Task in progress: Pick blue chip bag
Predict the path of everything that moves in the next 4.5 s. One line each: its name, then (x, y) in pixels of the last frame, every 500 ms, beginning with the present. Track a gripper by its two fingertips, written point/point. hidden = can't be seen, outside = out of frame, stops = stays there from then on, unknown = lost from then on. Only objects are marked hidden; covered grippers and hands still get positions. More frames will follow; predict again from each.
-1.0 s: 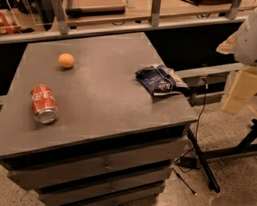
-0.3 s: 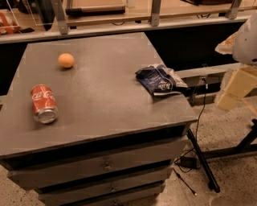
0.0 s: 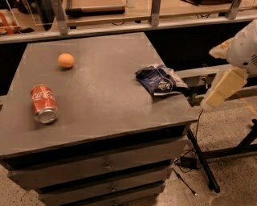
blue chip bag: (161, 80) (161, 80) (161, 80) (161, 80) (161, 80) (158, 79) (155, 77) (153, 70) (153, 58) (152, 53)
robot gripper: (206, 107)/(210, 52) (188, 107)/(196, 60) (179, 104)/(190, 62) (174, 101)/(188, 63) (169, 98)/(186, 64) (166, 91)/(175, 69) (163, 85)/(165, 74) (166, 72)/(168, 64) (169, 58)/(170, 49) (170, 52)/(171, 42)

